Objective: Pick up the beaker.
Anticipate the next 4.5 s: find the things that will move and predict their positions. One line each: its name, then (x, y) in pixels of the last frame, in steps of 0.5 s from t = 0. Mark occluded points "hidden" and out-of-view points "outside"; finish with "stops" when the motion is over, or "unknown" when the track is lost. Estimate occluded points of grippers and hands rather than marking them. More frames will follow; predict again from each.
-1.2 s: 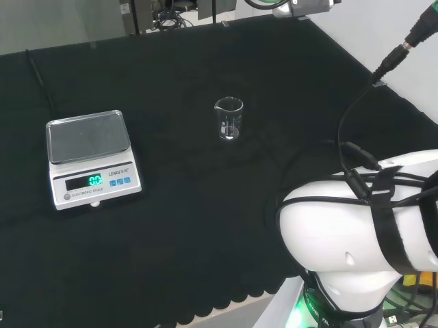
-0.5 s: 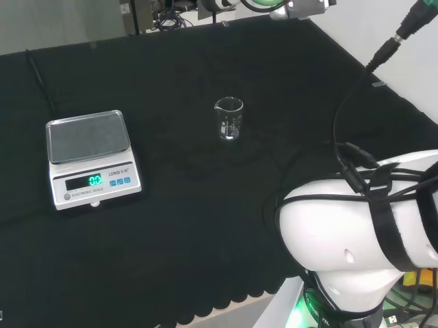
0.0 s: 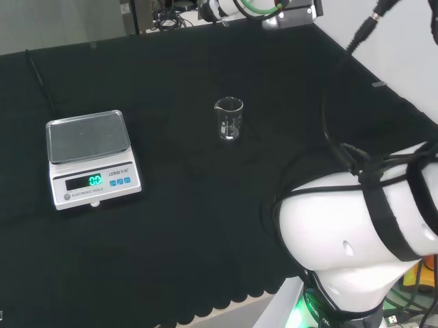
robot's hand: outside (218, 14) (219, 50) (214, 73) (213, 87) (219, 88) (223, 100) (218, 108) (223, 118) (221, 119)

